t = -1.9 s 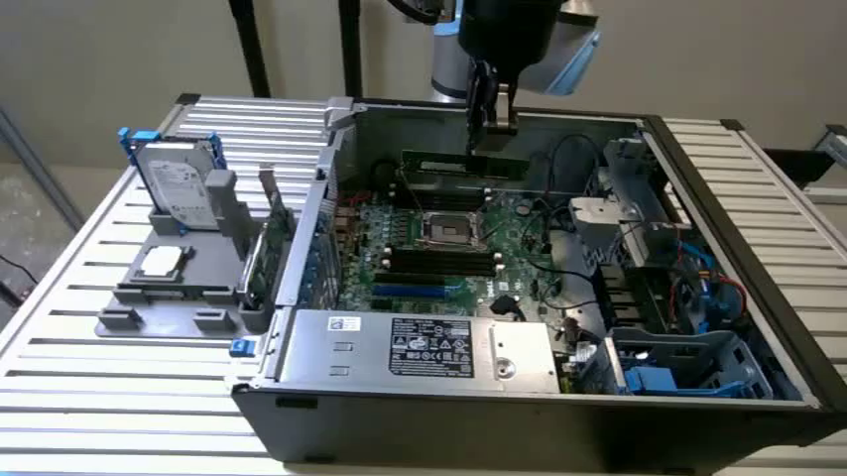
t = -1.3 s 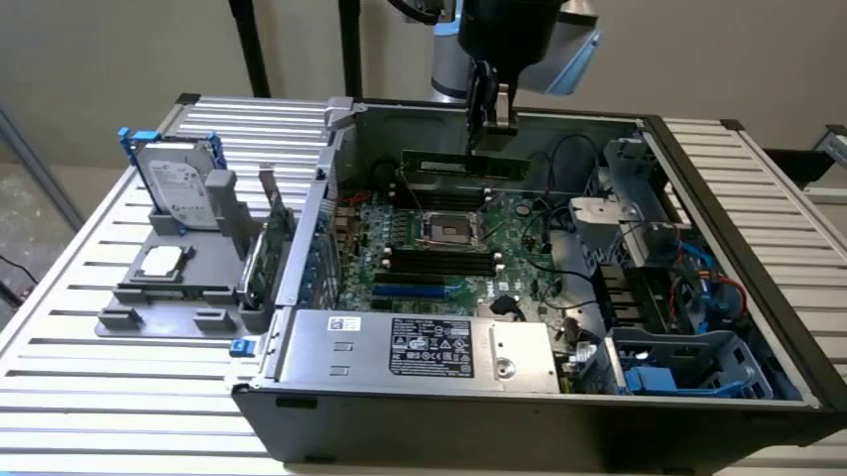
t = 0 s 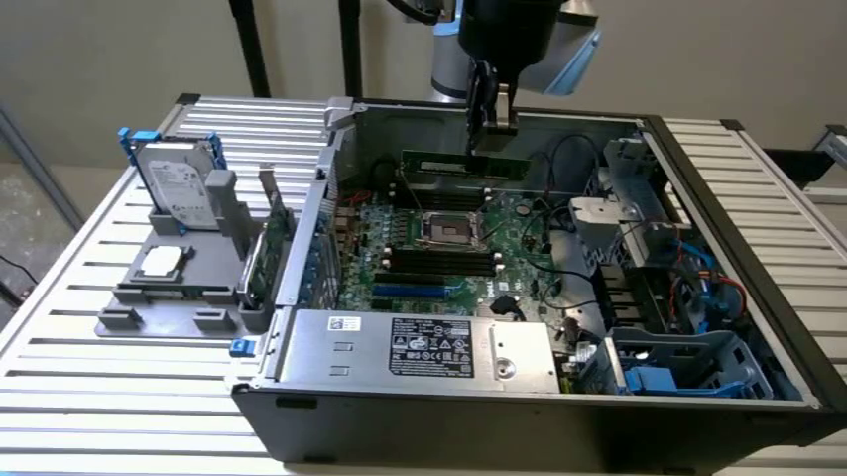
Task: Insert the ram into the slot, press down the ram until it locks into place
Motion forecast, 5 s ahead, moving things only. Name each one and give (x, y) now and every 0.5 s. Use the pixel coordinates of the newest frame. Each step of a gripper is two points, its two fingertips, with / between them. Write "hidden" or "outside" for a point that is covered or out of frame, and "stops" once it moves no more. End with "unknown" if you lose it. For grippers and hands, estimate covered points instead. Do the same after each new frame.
green RAM stick: (464, 167) (458, 172) (452, 178) (446, 182) (446, 188) (445, 194) (443, 200) (443, 206) (443, 212) (443, 218) (442, 224)
gripper: (473, 164)/(474, 167) (468, 170)/(468, 172) (459, 175)/(460, 177) (455, 180)/(455, 183) (454, 187)/(454, 189) (453, 193)/(453, 196) (452, 200)/(452, 202) (451, 206)/(451, 208) (450, 212)/(451, 214) (449, 218)/(450, 220) (449, 225)/(449, 227)

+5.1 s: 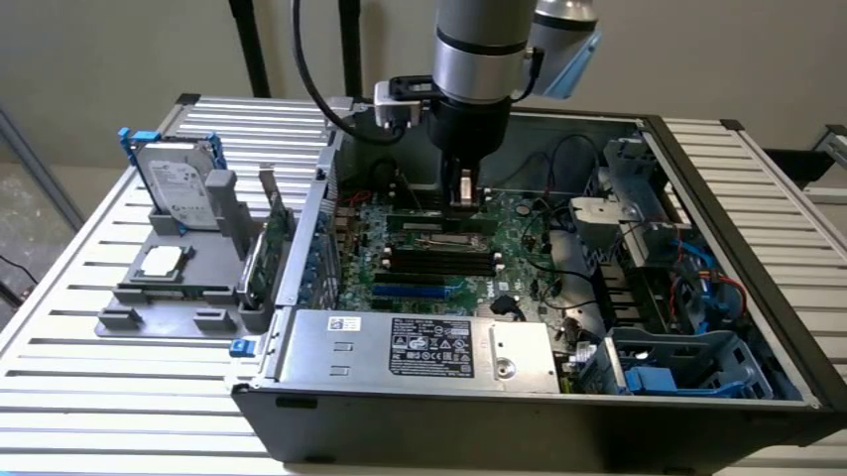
green RAM stick: (442, 225) (442, 232) (441, 239) (441, 242) (441, 244) (442, 247) (442, 249) stops
gripper: (448, 226)/(449, 229) (448, 233)/(448, 235) (447, 239)/(447, 241) (447, 241)/(447, 243) (447, 241)/(447, 244) (447, 246)/(447, 248) (449, 250)/(449, 252) stops

